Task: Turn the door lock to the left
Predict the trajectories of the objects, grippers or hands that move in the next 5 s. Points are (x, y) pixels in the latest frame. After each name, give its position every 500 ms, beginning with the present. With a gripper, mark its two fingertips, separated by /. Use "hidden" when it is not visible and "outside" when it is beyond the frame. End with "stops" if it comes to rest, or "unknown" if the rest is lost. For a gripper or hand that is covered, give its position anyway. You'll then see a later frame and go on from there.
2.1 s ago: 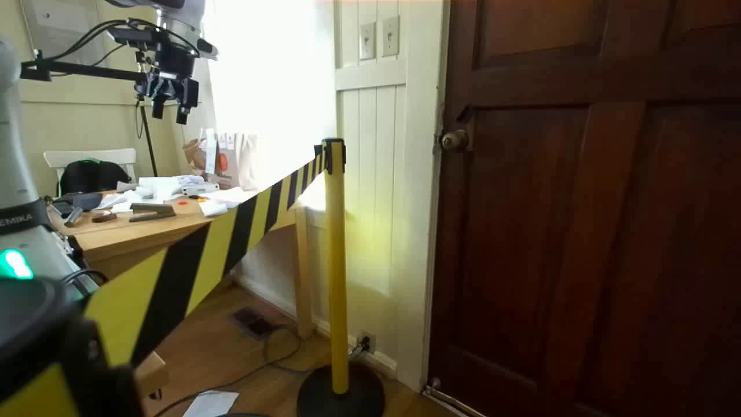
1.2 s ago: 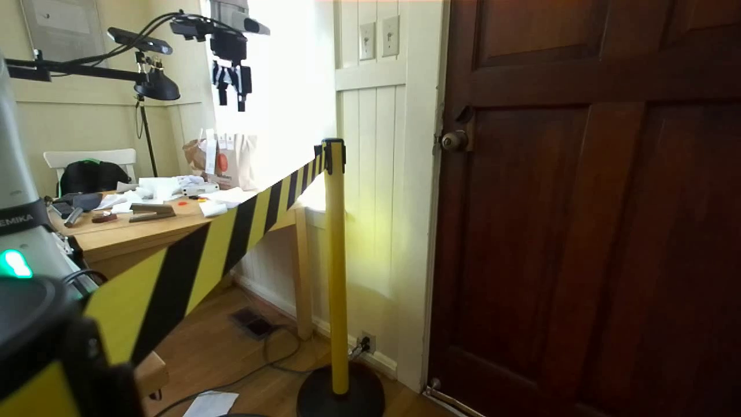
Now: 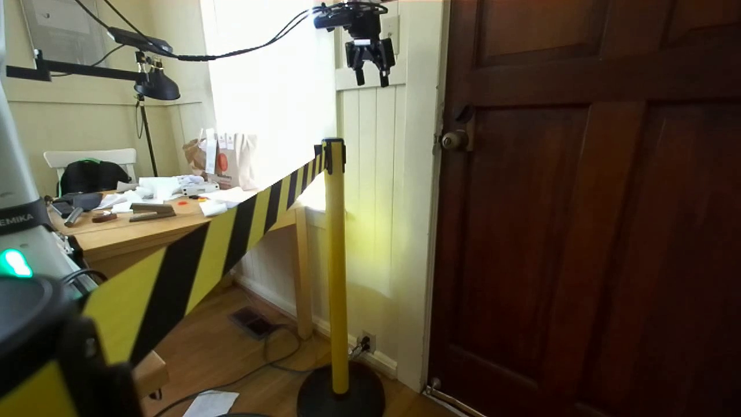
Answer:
gripper: (386, 85)/(364, 85) (396, 85)/(373, 85) (431, 88)/(406, 88) (437, 88)/(411, 87) (437, 91)/(411, 90) (448, 99)/(423, 97) (457, 101)/(433, 96) (458, 103)/(440, 97) (468, 98)/(448, 91) (470, 100)/(446, 93) (472, 113)/(449, 104)

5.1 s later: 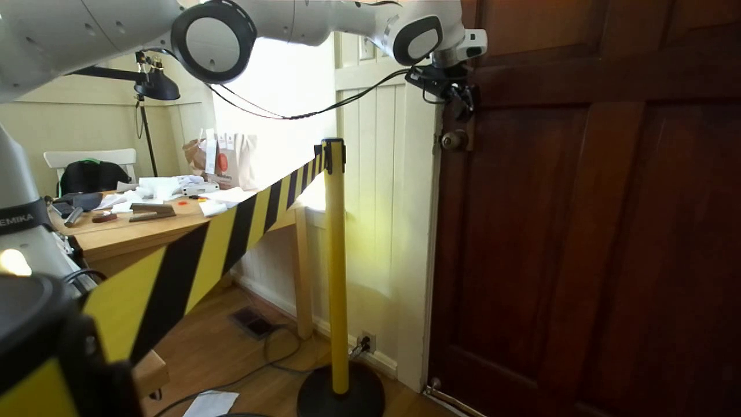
gripper: (472, 113)/(450, 103) (470, 108)/(455, 101) (466, 108)/(462, 106) (464, 107)/(463, 106) (464, 106)/(463, 106) (463, 105)/(462, 105) (461, 104)/(459, 105) (459, 104)/(457, 105) stops

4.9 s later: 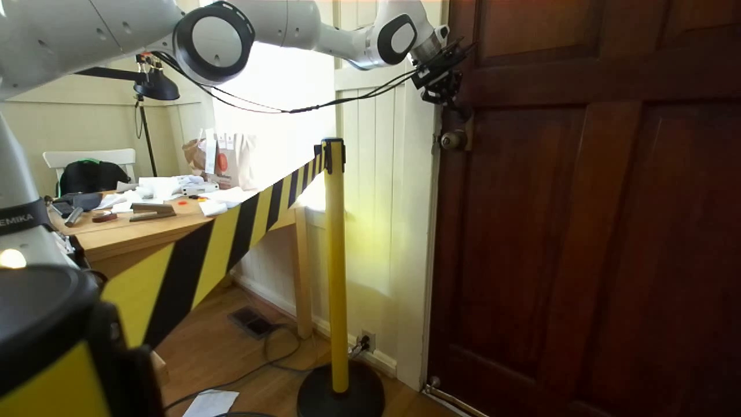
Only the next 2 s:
gripper: (454, 107)/(453, 107) (452, 106)/(444, 112) (448, 104)/(429, 116) (422, 83)/(398, 98) (390, 53)/(369, 68)

